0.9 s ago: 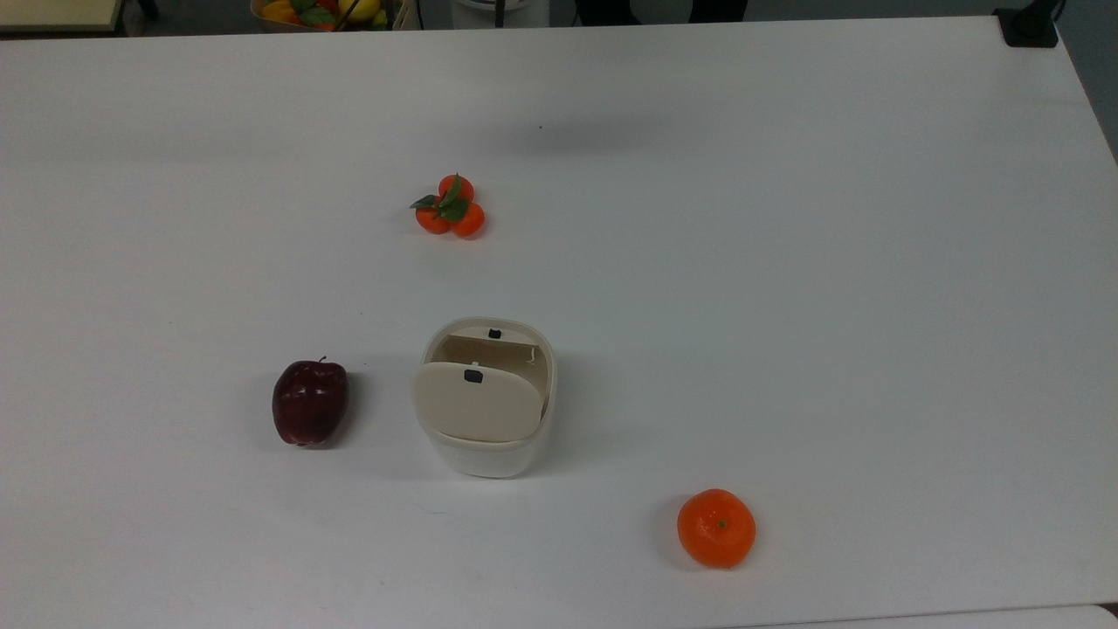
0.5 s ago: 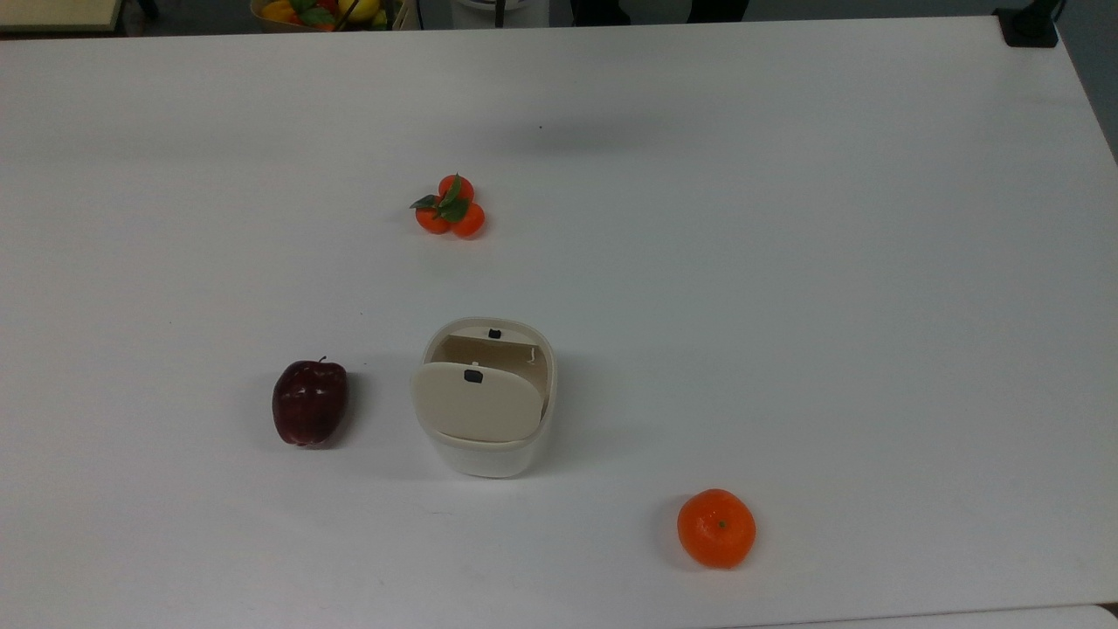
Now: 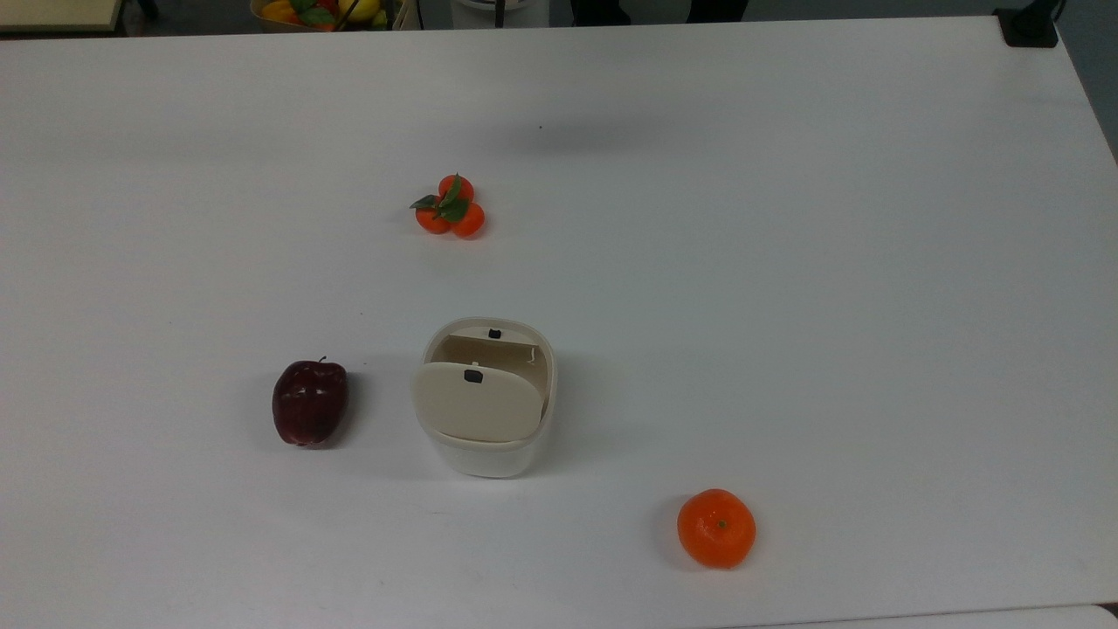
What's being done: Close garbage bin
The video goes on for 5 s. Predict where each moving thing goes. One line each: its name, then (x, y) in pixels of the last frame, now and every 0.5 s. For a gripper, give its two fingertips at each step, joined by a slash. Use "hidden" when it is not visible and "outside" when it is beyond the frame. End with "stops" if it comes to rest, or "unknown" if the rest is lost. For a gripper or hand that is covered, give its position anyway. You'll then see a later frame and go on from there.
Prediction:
cream garbage bin lid: (477, 402) (477, 402) (477, 402) (477, 402) (477, 402) (477, 402) (477, 402) (477, 401) (482, 386) stops
gripper: (397, 15)/(494, 22) (427, 27)/(465, 29) (449, 32)/(450, 32) (455, 145)/(456, 145) (428, 278)/(429, 278) (421, 344)/(422, 344) (441, 396)/(442, 396) (444, 392)/(445, 392) (464, 352)/(465, 352) (485, 347)/(486, 347) (491, 351)/(492, 351)

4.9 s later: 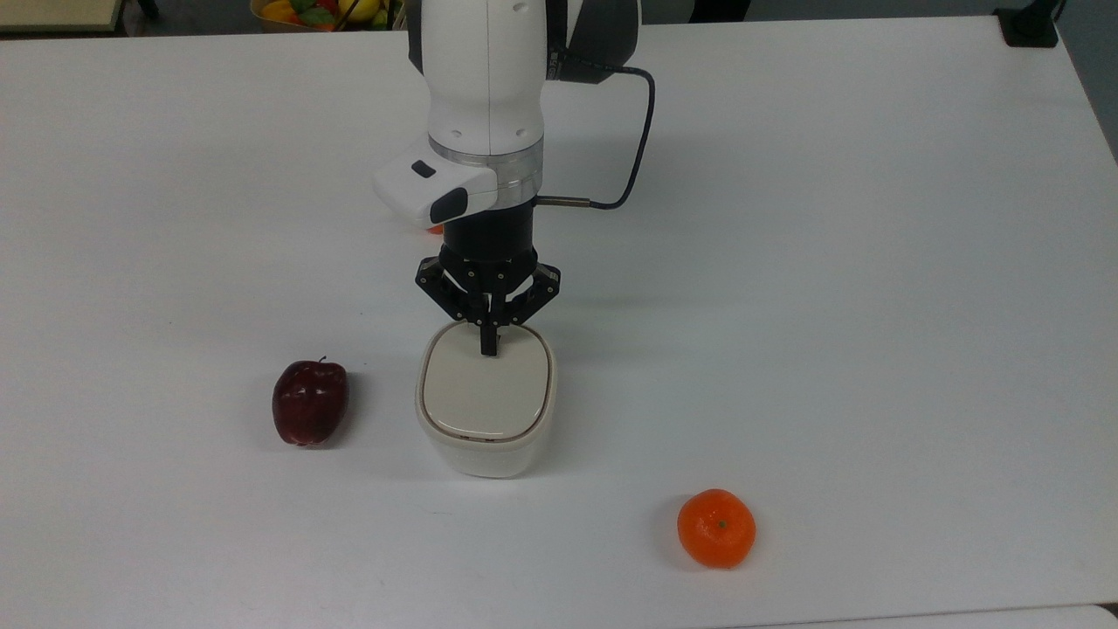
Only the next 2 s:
gripper: (490, 351)/(491, 351) (491, 352)/(492, 352) (491, 352)/(492, 352) (491, 352)/(492, 352) (479, 281)/(479, 281)

